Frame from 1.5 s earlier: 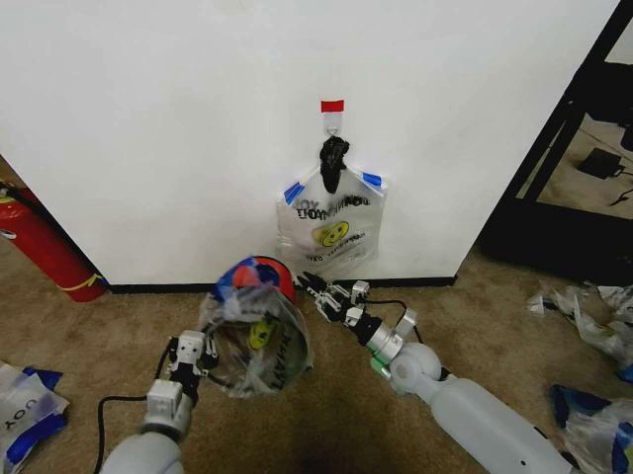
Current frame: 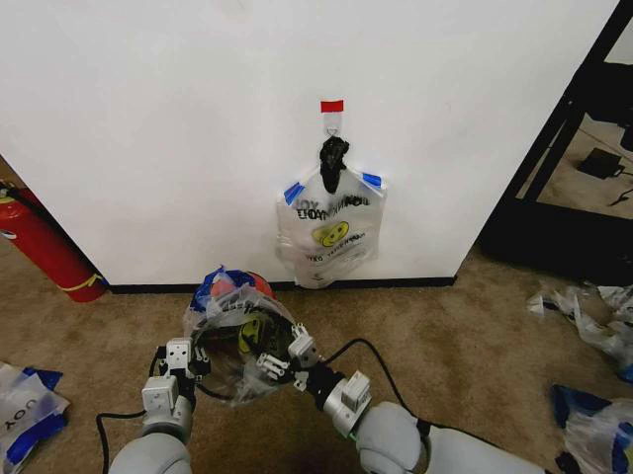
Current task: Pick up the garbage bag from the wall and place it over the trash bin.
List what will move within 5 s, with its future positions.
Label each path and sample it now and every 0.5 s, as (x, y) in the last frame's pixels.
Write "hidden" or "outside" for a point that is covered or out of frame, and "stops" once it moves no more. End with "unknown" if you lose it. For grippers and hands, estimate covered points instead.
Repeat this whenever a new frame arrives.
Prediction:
red and black trash bin: (241, 333) (244, 329) (247, 325) (253, 334) (257, 338) (257, 336) (259, 335) stops
clear garbage bag with blue handles: (239, 336) (243, 333) (246, 329) (251, 337) (254, 340) (255, 338) (257, 338) stops
robot's left gripper: (196, 338) (198, 335) (198, 329) (202, 344) (202, 340) (204, 341) stops
robot's right gripper: (264, 334) (264, 332) (250, 335) (265, 317) (257, 320) (253, 311) (240, 322) (241, 311) (242, 314) (257, 324) (269, 318)

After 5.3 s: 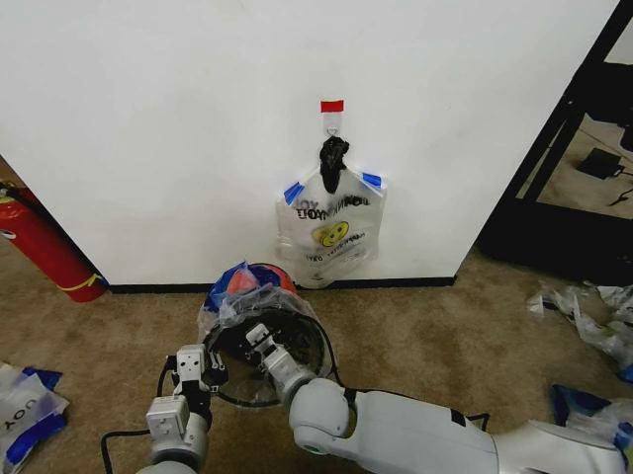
red and black trash bin: (265, 335) (267, 332) (269, 329) (258, 333) (247, 333) (244, 336) (241, 342) (253, 353) (291, 350) (308, 349) (310, 346)
clear garbage bag with blue handles: (263, 338) (266, 336) (269, 333) (257, 335) (246, 334) (243, 337) (241, 342) (256, 353) (295, 352) (311, 348) (312, 343)
robot's left gripper: (211, 340) (214, 338) (217, 338) (208, 337) (199, 336) (198, 340) (195, 338) (193, 349) (250, 339) (273, 342) (266, 337)
robot's right gripper: (252, 327) (263, 325) (279, 307) (263, 307) (243, 319) (244, 345) (256, 353) (319, 235) (340, 253) (350, 270) (345, 276)

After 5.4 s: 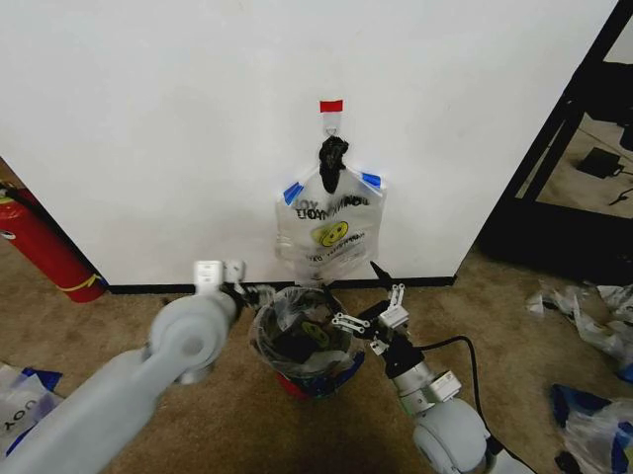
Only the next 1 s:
robot's left gripper: (247, 284) (197, 262) (197, 275)
robot's right gripper: (355, 284) (377, 300) (413, 291)

